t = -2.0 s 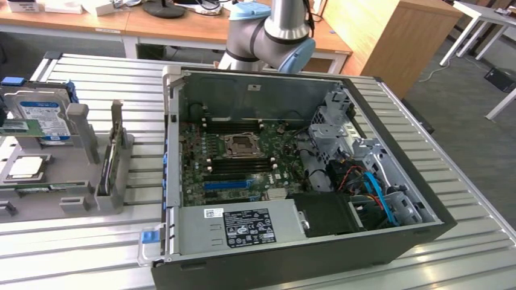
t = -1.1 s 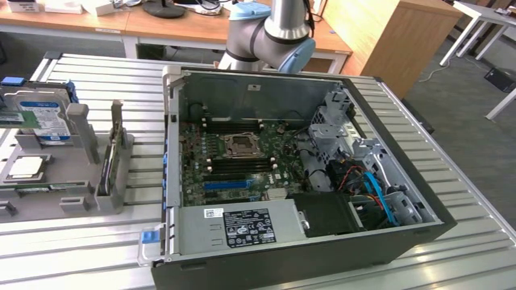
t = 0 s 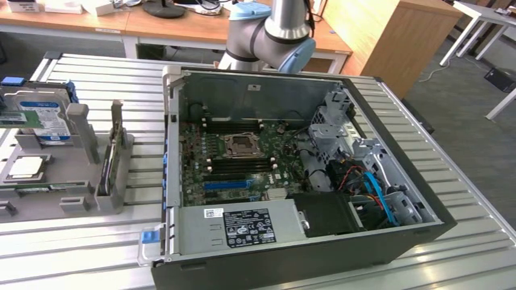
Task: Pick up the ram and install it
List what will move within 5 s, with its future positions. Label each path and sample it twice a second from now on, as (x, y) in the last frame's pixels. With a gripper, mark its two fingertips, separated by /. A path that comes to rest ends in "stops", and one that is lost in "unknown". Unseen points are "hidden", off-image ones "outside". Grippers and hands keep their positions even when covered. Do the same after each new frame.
green RAM stick: (17, 119) (21, 119) (27, 119) (33, 119) (39, 119) (47, 119) (59, 119) (73, 119) (87, 119) (104, 120) (120, 120)
black robot gripper: outside outside (16, 118)/(19, 115) (32, 118)/(35, 115) (48, 118)/(50, 115) (63, 118)/(65, 115) (77, 118)/(80, 115) (92, 118)/(94, 115) (107, 118)/(109, 115) (123, 118)/(124, 116) (139, 119)/(141, 116)

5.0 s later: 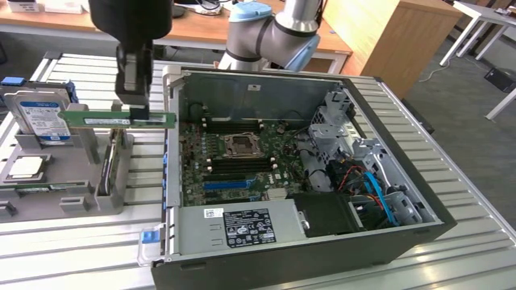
green RAM stick: (120, 120) (137, 120) (154, 120) (170, 120) (186, 120) (202, 121) (218, 121) (233, 121) (246, 121) (259, 122) (263, 120)
black robot gripper: (139, 119)/(141, 116) (156, 119)/(157, 116) (172, 119)/(173, 116) (189, 119)/(189, 116) (205, 120)/(205, 117) (220, 120)/(220, 117) (236, 120)/(236, 117) (252, 120)/(251, 117) (265, 120)/(264, 117) (278, 121)/(277, 118) (282, 120)/(281, 116)

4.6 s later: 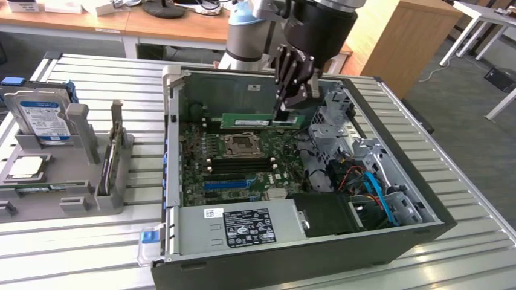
green RAM stick: (262, 122) (263, 120) (265, 118) (266, 117) (265, 114) (263, 109) (261, 104) (260, 101) (260, 101) (259, 104) (258, 107)
black robot gripper: (281, 121)/(280, 118) (282, 119)/(281, 116) (283, 118)/(282, 114) (284, 116)/(283, 113) (283, 113)/(282, 110) (281, 108)/(280, 106) (278, 104)/(277, 101) (277, 101)/(276, 97) (277, 101)/(276, 97) (276, 103)/(275, 100) (275, 106)/(274, 104)

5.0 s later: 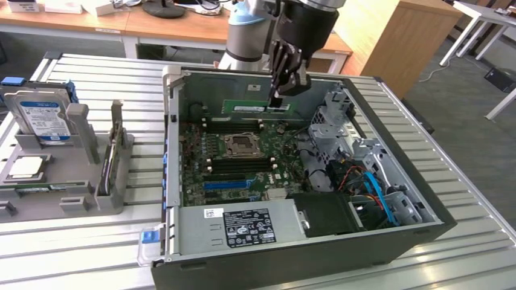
green RAM stick: (258, 107) (257, 110) (257, 112) (256, 114) (256, 115) (256, 115) (256, 116) (255, 119) (254, 122) (253, 125) (252, 129)
black robot gripper: (275, 106)/(274, 104) (274, 109)/(273, 106) (273, 111)/(273, 109) (272, 114)/(272, 111) (272, 114)/(272, 112) (272, 115)/(271, 112) (272, 116)/(271, 113) (271, 119)/(270, 116) (270, 121)/(269, 119) (269, 124)/(268, 122) (268, 128)/(267, 126)

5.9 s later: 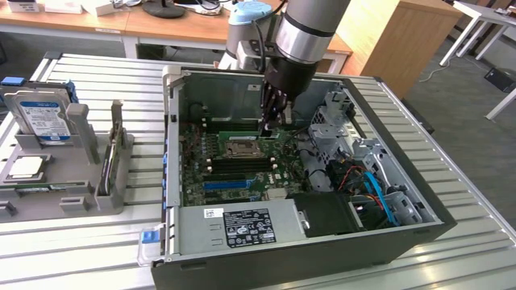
green RAM stick: (251, 137) (250, 139) (250, 141) (249, 143) (249, 144) (248, 146) (248, 147) stops
black robot gripper: (266, 136)/(265, 134) (265, 138)/(265, 135) (265, 140)/(264, 138) (264, 142)/(263, 140) (263, 144)/(262, 141) (263, 145)/(262, 143) (262, 147)/(261, 144) stops

